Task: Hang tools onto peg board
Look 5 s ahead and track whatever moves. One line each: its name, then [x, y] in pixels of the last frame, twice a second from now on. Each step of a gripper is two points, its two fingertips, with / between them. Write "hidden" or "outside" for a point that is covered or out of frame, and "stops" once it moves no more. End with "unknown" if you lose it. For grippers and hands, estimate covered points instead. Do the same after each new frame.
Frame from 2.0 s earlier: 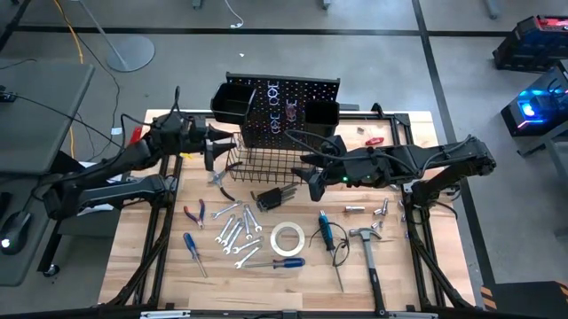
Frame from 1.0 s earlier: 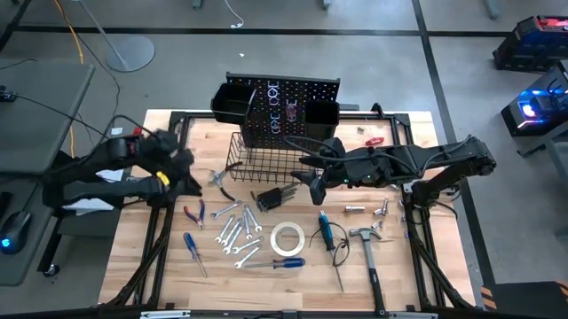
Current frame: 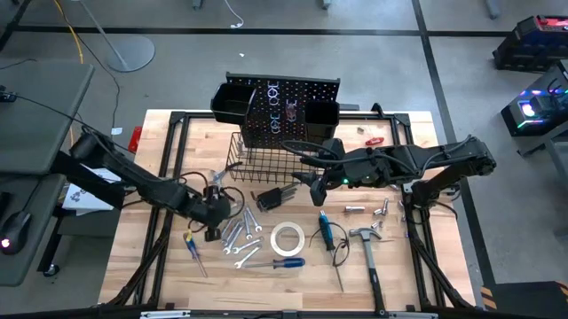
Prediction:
small silver wrench: [226, 209] hidden hidden hidden hidden [242, 229] [243, 228] hidden hidden hidden hidden
robot's left gripper: [228, 215]/[228, 215] [240, 200]/[240, 200] [241, 202]/[241, 202] [232, 207]/[232, 207] [239, 220]/[239, 220] [247, 210]/[247, 210] [246, 218]/[246, 218] [242, 214]/[242, 214] [246, 214]/[246, 214] [235, 217]/[235, 217] [242, 229]/[242, 229]
robot's right gripper: [293, 173]/[299, 161] [293, 173]/[300, 161] [294, 173]/[300, 161] [295, 174]/[302, 162] [299, 189]/[306, 178] [275, 233]/[276, 220] [272, 242]/[273, 229] [279, 221]/[282, 208] [280, 222]/[284, 210] [282, 223]/[286, 211] [273, 225]/[277, 213]

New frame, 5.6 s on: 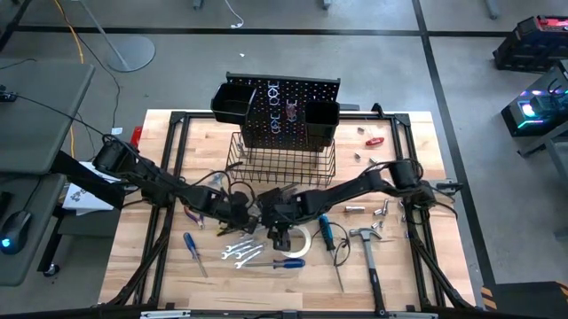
robot's left gripper: [248, 225]/[248, 225] [250, 224]/[250, 224] [254, 224]/[254, 224] [249, 218]/[249, 218] [231, 204]/[231, 204] [186, 159]/[186, 159] [183, 161]/[183, 161] [185, 155]/[184, 155] stops
robot's right gripper: [270, 236]/[270, 224] [272, 227]/[271, 218] [277, 229]/[277, 228] [266, 227]/[266, 227] [270, 218]/[270, 218] [244, 186]/[244, 186] [266, 179]/[266, 179] [253, 176]/[253, 176] [256, 167]/[256, 167] stops

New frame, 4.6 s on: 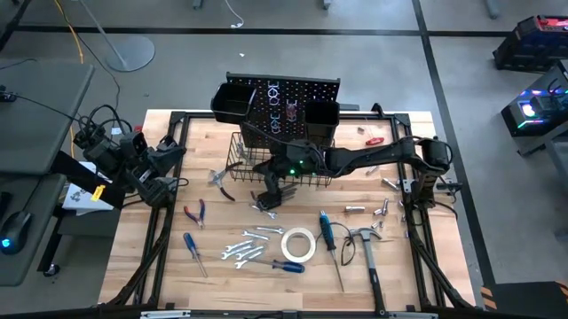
blue-handled screwdriver: [277, 264] [277, 264] [277, 264] [277, 264] [277, 264] [277, 264] [277, 264] [277, 263] [277, 262] [267, 258] [258, 156]
white tape roll: [298, 245] [298, 245] [298, 245] [298, 245] [298, 245] [298, 245] [298, 245] [299, 240] [300, 234] [301, 222] [302, 219]
robot's left gripper: [187, 151]/[187, 151] [187, 151]/[187, 151] [188, 150]/[188, 150] [202, 167]/[202, 167] [228, 228]/[228, 232] [252, 235]/[246, 250] [280, 257]/[275, 272] [278, 257]/[275, 272] [279, 256]/[278, 264] [263, 256]/[263, 261] [270, 163]/[271, 169]
robot's right gripper: [253, 168]/[253, 168] [254, 161]/[254, 161] [256, 165]/[258, 161] [274, 178]/[279, 169] [286, 193]/[289, 183] [305, 231]/[309, 219] [319, 246]/[322, 234] [327, 245]/[330, 234] [326, 244]/[330, 233] [324, 240]/[328, 229] [328, 222]/[334, 211]

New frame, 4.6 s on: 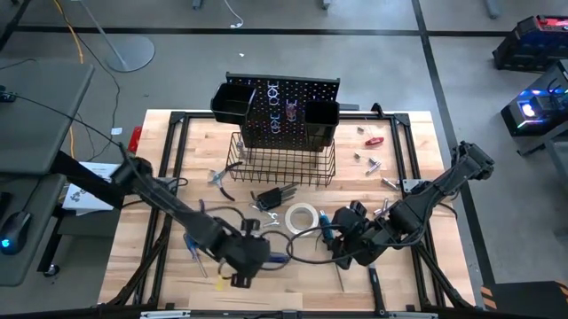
blue-handled screwdriver: [264, 257] [257, 130] [273, 142] [260, 149] [263, 136] [272, 127] [275, 124] [280, 126] [281, 125] stops
robot's left gripper: [262, 252]/[261, 258] [263, 126]/[264, 133] [279, 142]/[279, 148] [255, 148]/[259, 151] [265, 138]/[269, 140] [270, 122]/[275, 123] [274, 118]/[280, 120] [284, 124]/[289, 126] [278, 110]/[283, 113] stops
robot's right gripper: [323, 239]/[328, 228] [331, 214]/[337, 204] [332, 205]/[338, 195] [332, 201]/[338, 192] [329, 196]/[336, 188] [328, 197]/[335, 188] [328, 197]/[335, 188] [330, 196]/[337, 187] [332, 193]/[339, 183] stops

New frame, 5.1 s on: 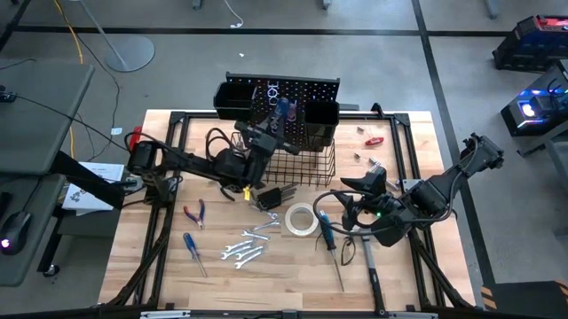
robot's left gripper: [279, 107]/[284, 110] [278, 109]/[282, 111] [273, 106]/[278, 108] [269, 108]/[284, 114] [257, 142]/[272, 148] [234, 178]/[243, 187] [270, 235]/[267, 249] [238, 234]/[237, 248] [249, 228]/[249, 229] stops
robot's right gripper: [332, 189]/[339, 180] [332, 189]/[340, 179] [332, 188]/[340, 179] [331, 189]/[339, 179] [331, 189]/[339, 179] [330, 189]/[338, 179] [328, 193]/[335, 183] [325, 194]/[333, 184] [327, 198]/[328, 198] [314, 218]/[314, 218] [308, 220]/[308, 220]

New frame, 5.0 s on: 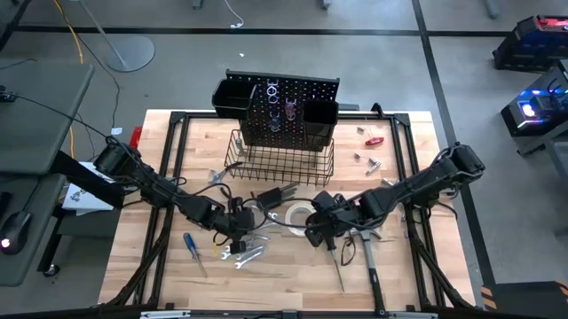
robot's left gripper: [253, 228]/[253, 228] [252, 229]/[252, 229] [254, 230]/[254, 230] [255, 235]/[255, 235] [253, 236]/[253, 236] [256, 234]/[256, 234] [259, 235]/[259, 235] [259, 234]/[259, 234] [262, 228]/[262, 228] [234, 218]/[234, 218] [222, 198]/[222, 198]
robot's right gripper: [308, 220]/[308, 220] [308, 219]/[308, 219] [308, 219]/[308, 219] [289, 225]/[289, 225] [277, 233]/[280, 224] [282, 227]/[280, 216] [273, 229]/[271, 219] [280, 229]/[278, 226] [281, 234]/[281, 234] [265, 225]/[265, 225] [247, 169]/[247, 169]

